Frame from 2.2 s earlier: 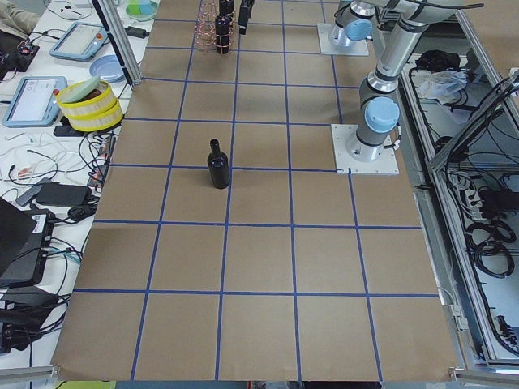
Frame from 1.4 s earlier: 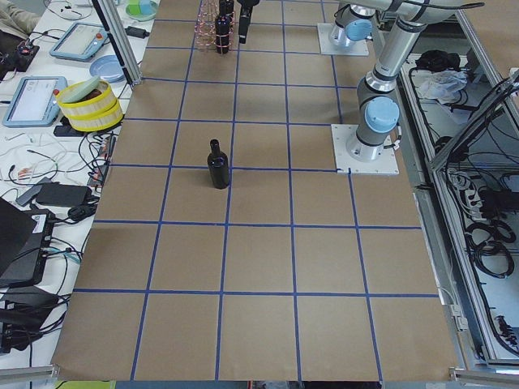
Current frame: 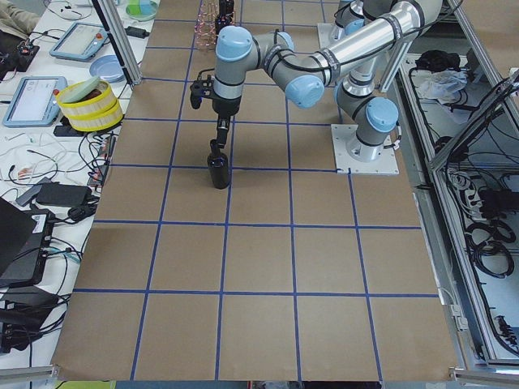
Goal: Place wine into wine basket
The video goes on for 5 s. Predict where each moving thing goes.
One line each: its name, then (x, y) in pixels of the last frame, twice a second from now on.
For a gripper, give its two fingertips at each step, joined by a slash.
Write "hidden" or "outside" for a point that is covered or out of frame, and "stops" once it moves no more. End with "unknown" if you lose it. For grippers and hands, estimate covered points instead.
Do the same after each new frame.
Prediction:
dark wine bottle: (218, 168) (218, 168) (218, 168) (218, 168) (218, 168) (219, 160) (221, 144) (223, 129) (245, 87) (270, 76) (280, 72)
robot's left gripper: (221, 144)/(223, 125) (219, 151)/(221, 131) (215, 157)/(217, 136) (213, 160)/(216, 140) (213, 160)/(215, 143) (213, 155)/(214, 147) (213, 151)/(214, 144) (218, 113)/(219, 106) (245, 65)/(246, 59) (274, 54)/(276, 50) (276, 51)/(278, 46)

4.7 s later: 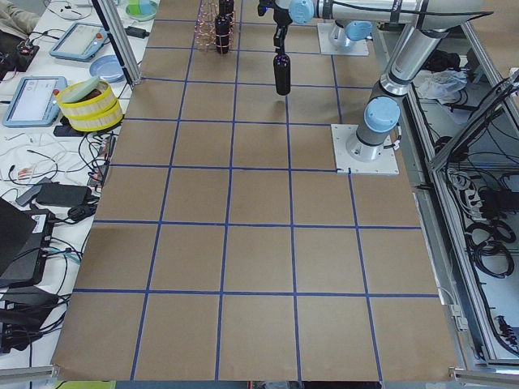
robot's left gripper: (278, 53)/(280, 48) (275, 51)/(277, 46) (274, 56)/(276, 51) (273, 57)/(275, 52) (274, 57)/(276, 52) (274, 58)/(276, 53) (272, 57)/(274, 53) (272, 59)/(274, 54) (273, 59)/(274, 54) (272, 59)/(273, 52) (256, 54)/(258, 40)

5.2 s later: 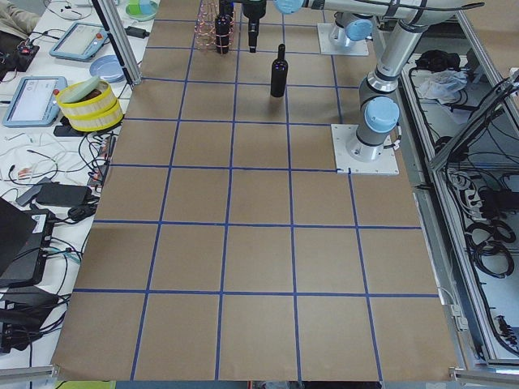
dark wine bottle: (279, 75) (279, 75) (279, 75) (279, 75) (279, 75) (279, 75) (278, 75) (271, 54) (263, 30) (257, 15) hidden
robot's right gripper: outside (258, 1)/outside (267, 33)/(270, 20) (275, 54)/(277, 41) (278, 58)/(280, 44) (280, 58)/(281, 46) (280, 56)/(281, 51) (275, 45)/(275, 40) (262, 6)/(263, 2) outside outside

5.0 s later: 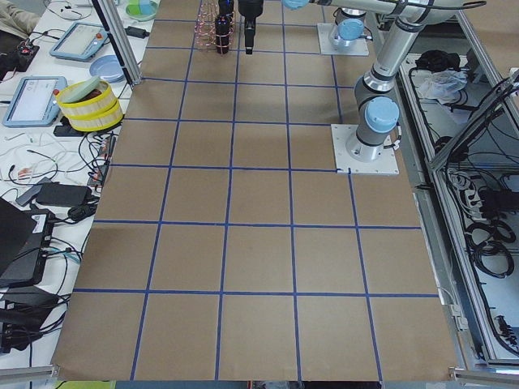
dark wine bottle: hidden (222, 2) (221, 3) (221, 5) (222, 8) (223, 12) (223, 17) (224, 22) stops

